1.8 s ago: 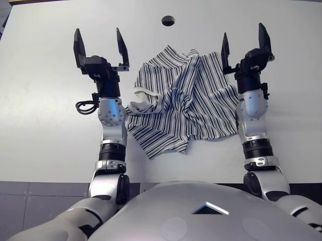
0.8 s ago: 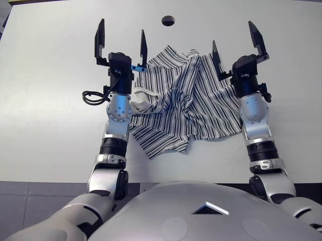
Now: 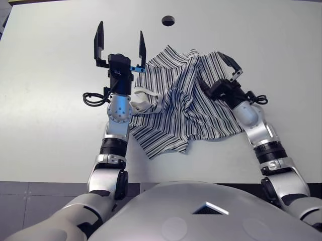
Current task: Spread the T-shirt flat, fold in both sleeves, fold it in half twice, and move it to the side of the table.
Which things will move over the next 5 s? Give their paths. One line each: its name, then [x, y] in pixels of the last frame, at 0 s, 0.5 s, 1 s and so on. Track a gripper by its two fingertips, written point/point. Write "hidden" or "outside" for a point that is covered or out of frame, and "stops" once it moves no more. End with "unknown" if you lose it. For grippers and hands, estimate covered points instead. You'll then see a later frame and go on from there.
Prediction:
black and white striped T-shirt: [180, 101] [184, 97] [187, 86] [193, 86] [199, 85] [207, 90] [207, 103] [196, 111] [193, 116] [190, 115] [182, 106]
left gripper: [102, 21]/[141, 31] [99, 12]/[139, 23] [97, 4]/[138, 18] [86, 2]/[130, 11] [75, 1]/[123, 4] [110, 23]/[141, 34] [166, 71]/[167, 96] [159, 75]/[160, 102] [171, 35]/[175, 72] [188, 37]/[183, 67] [164, 28]/[161, 58]
right gripper: [218, 52]/[198, 78] [202, 47]/[198, 74] [224, 25]/[215, 54] [217, 60]/[216, 84] [210, 95]/[216, 114] [215, 109]/[220, 129] [231, 66]/[224, 97] [240, 12]/[224, 51] [245, 3]/[226, 39] [269, 0]/[238, 24] [257, 2]/[230, 36]

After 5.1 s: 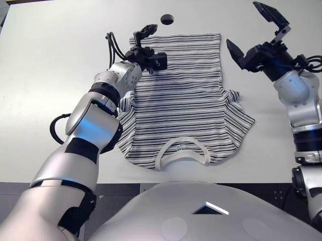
left gripper: [157, 25]/[155, 55] [85, 57]/[104, 84] [52, 83]/[79, 105] [75, 98]/[92, 115] [99, 113]/[105, 125] [114, 116]/[116, 125] [124, 112]/[124, 118] [133, 108]/[132, 111] [155, 102]/[155, 107] [165, 104]/[170, 120] [170, 104]/[180, 124]
right gripper: [253, 2]/[227, 39] [232, 1]/[208, 37] [220, 1]/[198, 37] [221, 3]/[199, 40] [223, 5]/[201, 42] [226, 7]/[203, 43] [229, 8]/[206, 44] [232, 10]/[209, 44] [242, 13]/[217, 47] [250, 39]/[229, 69] [252, 118]/[249, 142]

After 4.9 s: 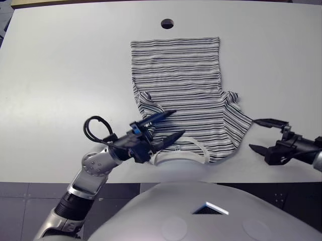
black and white striped T-shirt: [182, 102] [182, 102] [182, 102] [182, 102] [181, 101] [178, 100] [178, 100] [178, 100] [178, 98] [179, 89] [176, 89]
left gripper: [177, 110]/[185, 131] [145, 76]/[162, 98] [124, 55]/[146, 77] [123, 54]/[145, 76] [123, 56]/[145, 77] [124, 60]/[144, 81] [124, 64]/[141, 84] [115, 61]/[127, 76] [158, 65]/[160, 80] [162, 54]/[160, 71] [157, 53]/[158, 70]
right gripper: [253, 120]/[249, 145] [252, 106]/[248, 130] [250, 103]/[248, 121] [248, 110]/[248, 118] [236, 110]/[238, 114] [211, 109]/[213, 113] [198, 112]/[199, 119] [193, 93]/[190, 112] [154, 97]/[156, 118] [128, 104]/[134, 119] [141, 123]/[150, 134]

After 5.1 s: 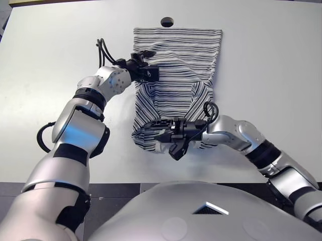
black and white striped T-shirt: [176, 88] [175, 87] [176, 89] [176, 89] [176, 89] [176, 91] [176, 96] [177, 101] [177, 88] [176, 74] [175, 66]
left gripper: [156, 53]/[157, 70] [108, 64]/[121, 82] [129, 141]/[129, 154] [137, 127]/[135, 148] [142, 119]/[140, 140] [144, 123]/[141, 137] [142, 133]/[140, 142] [140, 144]/[138, 147] [141, 109]/[141, 112] [143, 75]/[143, 78] [135, 53]/[141, 56]
right gripper: [143, 127]/[153, 137] [218, 106]/[216, 124] [221, 132]/[225, 148] [218, 128]/[222, 144] [213, 125]/[217, 141] [211, 127]/[214, 141] [217, 133]/[220, 142] [223, 140]/[225, 144] [219, 102]/[220, 105] [215, 64]/[215, 67] [212, 44]/[211, 50]

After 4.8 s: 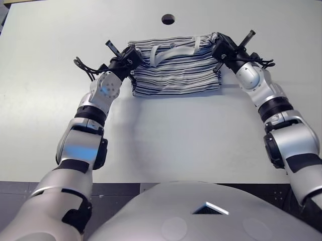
black and white striped T-shirt: [176, 66] [174, 66] [173, 65] [171, 70] [153, 102] [149, 110] [163, 103] [171, 99] [171, 100] [171, 102] [171, 108]
left gripper: [144, 54]/[144, 57] [122, 50]/[135, 54] [99, 46]/[126, 51] [72, 52]/[104, 50] [37, 45]/[73, 37] [30, 38]/[68, 29] [29, 33]/[72, 29] [53, 46]/[91, 62] [100, 81]/[119, 105] [143, 117]/[141, 137] [146, 130]/[144, 143]
right gripper: [213, 41]/[212, 44] [211, 48]/[210, 58] [210, 55]/[208, 71] [198, 79]/[200, 95] [138, 134]/[147, 144] [144, 61]/[147, 82] [176, 48]/[174, 68] [208, 45]/[198, 67] [213, 77]/[206, 97] [202, 126]/[207, 139] [203, 133]/[207, 143]

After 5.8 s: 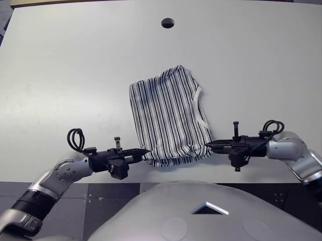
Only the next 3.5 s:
black and white striped T-shirt: [170, 117] [166, 97] [163, 79] [162, 71] [163, 67] [174, 62] [304, 68] [313, 73]
left gripper: [150, 151]/[148, 153] [137, 108]/[137, 111] [129, 72]/[133, 76] [119, 54]/[132, 59] [96, 47]/[116, 47] [76, 47]/[93, 41] [59, 52]/[75, 41] [80, 32]/[110, 28]
right gripper: [204, 145]/[207, 148] [195, 88]/[195, 92] [194, 58]/[191, 65] [202, 35]/[192, 50] [201, 25]/[187, 43] [187, 49]/[182, 56] [308, 67]/[305, 71] [277, 2]/[247, 2]

